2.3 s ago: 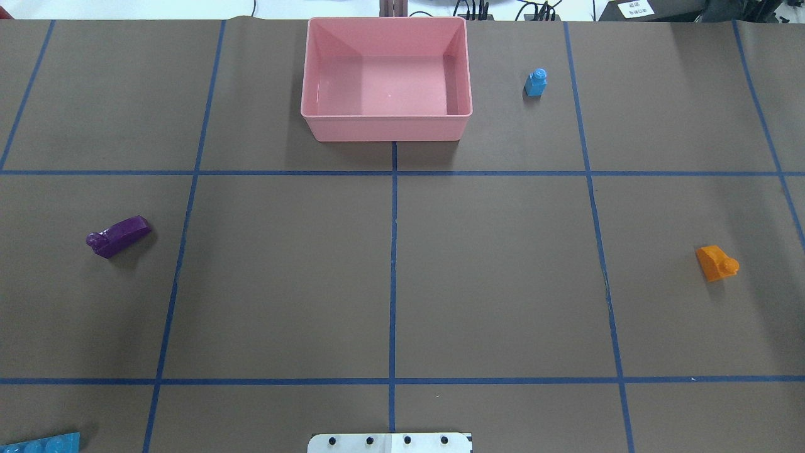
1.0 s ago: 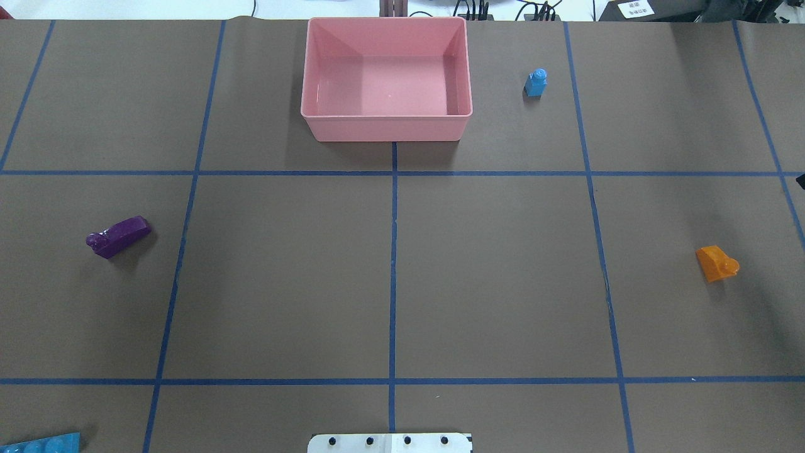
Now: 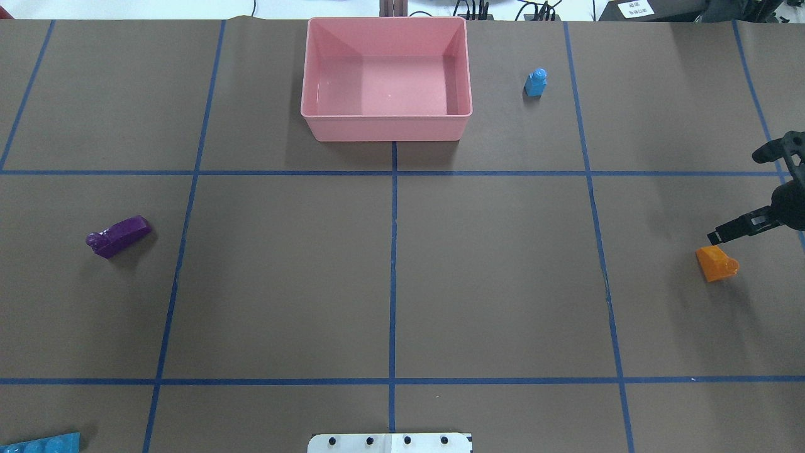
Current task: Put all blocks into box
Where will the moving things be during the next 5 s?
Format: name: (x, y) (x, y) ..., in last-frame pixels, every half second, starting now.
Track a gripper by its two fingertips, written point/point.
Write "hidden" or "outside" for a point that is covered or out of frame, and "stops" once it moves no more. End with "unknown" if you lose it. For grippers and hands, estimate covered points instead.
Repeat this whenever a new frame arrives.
orange block: (717, 263) (718, 264) (720, 263) (722, 262) (704, 197) (670, 105) (592, 56) (537, 48) (484, 41) (467, 39) (449, 37)
robot's left gripper: outside outside outside outside outside (15, 156)/(63, 172) (59, 192)/(97, 217) (78, 211)/(111, 238) (90, 220)/(122, 246) (100, 231)/(127, 254) (106, 239)/(121, 252)
robot's right gripper: (709, 240)/(747, 227) (696, 258)/(733, 245) (700, 262)/(720, 256) (699, 249)/(715, 246) (677, 181)/(696, 179) (645, 103)/(667, 103) (575, 55)/(597, 59) (510, 45)/(530, 52) (472, 38)/(491, 46) (453, 37)/(472, 45) (433, 32)/(451, 39)

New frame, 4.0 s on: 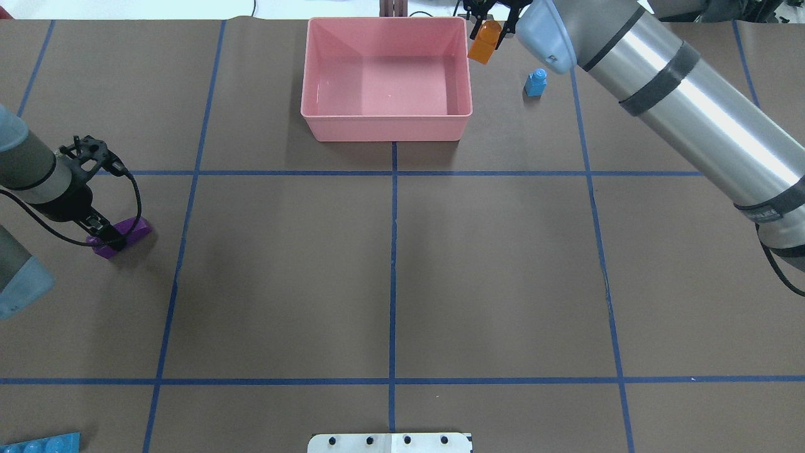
orange block: (484, 42) (467, 39) (450, 37) (433, 35) (417, 62) (401, 89) (394, 102) stops
purple block: (119, 237) (120, 236) (121, 236) (122, 235) (145, 187) (168, 137) (207, 99) (259, 72) (312, 45) (332, 40) (342, 42)
robot's left gripper: (90, 220)/(121, 245) (100, 231)/(127, 254) (106, 239)/(122, 252) (108, 239)/(120, 249) (91, 213)/(106, 222) (130, 156)/(146, 162) (243, 82)/(262, 83) (311, 50)/(329, 50) (322, 44)/(340, 44) (340, 51)/(358, 51) (343, 51)/(360, 50)
robot's right gripper: (473, 38)/(492, 47) (454, 37)/(473, 45) (433, 32)/(452, 39) (421, 32)/(439, 38) (404, 52)/(421, 56) (398, 36)/(435, 44) (466, 1)/outside (540, 15)/(587, 6) (535, 63)/(577, 54) (518, 82)/(558, 74) (524, 87)/(554, 80)

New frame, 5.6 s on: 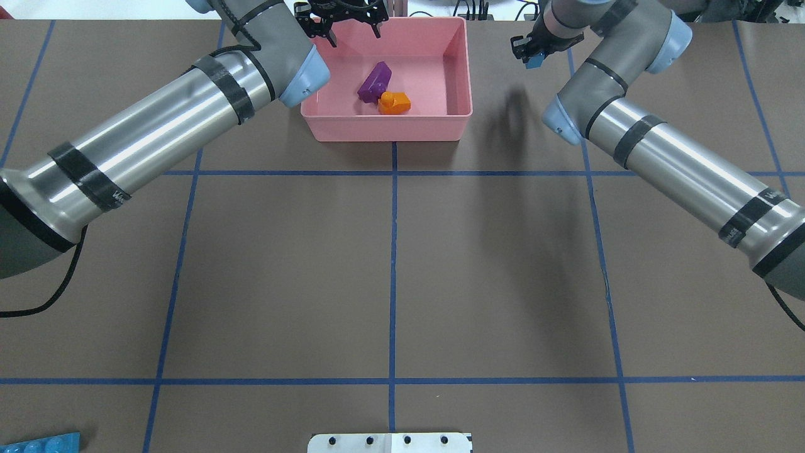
small blue block: (533, 55) hidden hidden (429, 26) (428, 49) (427, 71) stops
robot's left gripper: (340, 43)/(378, 36) (317, 22)/(364, 9) (206, 29)/(253, 19) (89, 69)/(143, 78) (23, 123)/(87, 149) (56, 225)/(110, 261) (38, 301)/(80, 344) outside/(18, 408) outside outside (28, 427)/outside
robot's right gripper: (522, 58)/(537, 55) outside outside/(470, 2) (419, 32)/(437, 35) (421, 50)/(437, 55) (400, 46)/(439, 61) (396, 17)/(440, 36) outside/(456, 9) outside outside/(480, 6) outside

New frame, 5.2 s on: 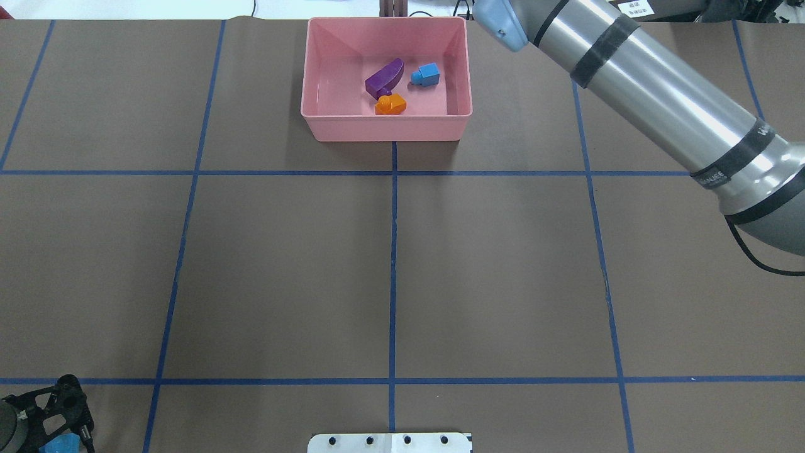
long blue block: (40, 447) (40, 447) (45, 448) (42, 450) (77, 433) (119, 361) (153, 247) (192, 165) (237, 106) (250, 90) (260, 82)
robot's left gripper: (32, 430)/outside (34, 433)/outside (39, 443)/outside (33, 447)/outside (76, 427)/(89, 442) (125, 330)/(144, 340) (149, 245)/(168, 251) (193, 133)/(214, 135) (237, 79)/(256, 78) (244, 72)/(263, 71) (244, 71)/(264, 70)
robot's right gripper: outside outside outside outside (634, 45)/(694, 44) (734, 135)/(792, 129) outside outside outside outside outside

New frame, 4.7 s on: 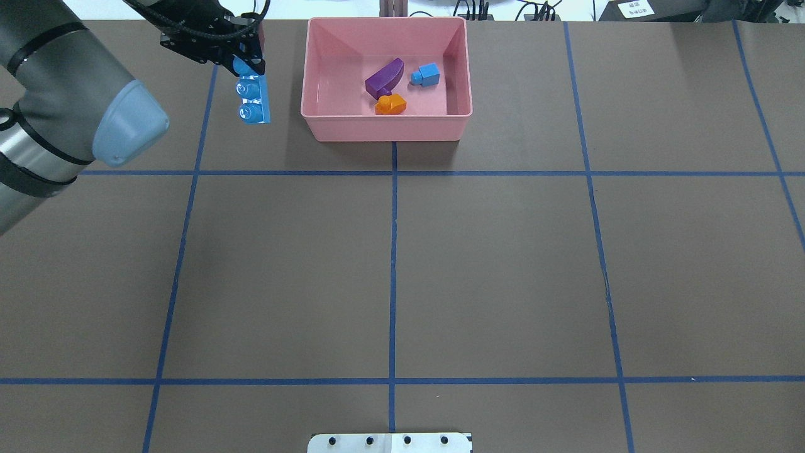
long blue block: (252, 89) (265, 79) (278, 68) (323, 47) (362, 37) (376, 42) (381, 52) (381, 57) (379, 59) (375, 66) (351, 74)
robot's left gripper: (244, 71)/(264, 70) (244, 70)/(264, 69) (253, 66)/(272, 65) (310, 30)/(329, 27) (361, 23)/(378, 20) (367, 29)/(384, 27) (373, 41)/(390, 38) (374, 42)/(391, 40) (373, 44)/(390, 41) (365, 41)/(391, 37) (330, 14)/(377, 3)

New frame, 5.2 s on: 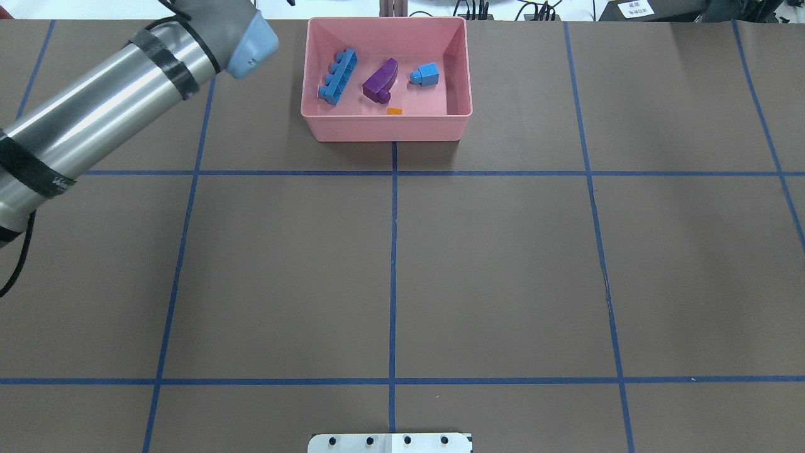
green block: hidden hidden (499, 5) (450, 34) (405, 85) (400, 91) stops
robot's left gripper: outside outside (71, 3)/outside (16, 28)/(63, 22) (16, 35)/(62, 30) (8, 41)/(54, 38) outside outside outside outside outside
robot's right gripper: outside outside outside (411, 35)/(428, 34) (396, 36)/(436, 36) (402, 15)/(452, 16) (494, 30)/(548, 18) (677, 91)/(727, 78) (768, 128)/outside outside outside

